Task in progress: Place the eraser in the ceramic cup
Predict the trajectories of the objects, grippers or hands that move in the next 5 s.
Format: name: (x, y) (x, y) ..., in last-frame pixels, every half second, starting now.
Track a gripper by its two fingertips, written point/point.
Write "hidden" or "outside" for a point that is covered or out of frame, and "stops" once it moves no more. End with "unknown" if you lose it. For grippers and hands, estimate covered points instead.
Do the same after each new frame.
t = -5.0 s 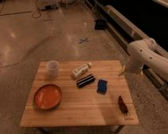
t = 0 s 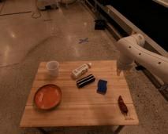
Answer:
robot's right gripper: (125, 76)/(114, 75) (121, 76)/(111, 75) (117, 76)/(107, 75) (116, 74)/(106, 75) (110, 75)/(100, 75) (109, 76)/(99, 77) (105, 76)/(95, 76) (102, 77)/(93, 77) (98, 77)/(89, 78) (100, 77)/(91, 78) (98, 77)/(89, 78)

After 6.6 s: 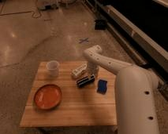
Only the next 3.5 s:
robot's right gripper: (96, 79)/(86, 79) (98, 78)/(83, 78) (95, 79)/(80, 78) (94, 80)/(79, 78) (91, 81)/(82, 80) (90, 81)/(83, 80) stops

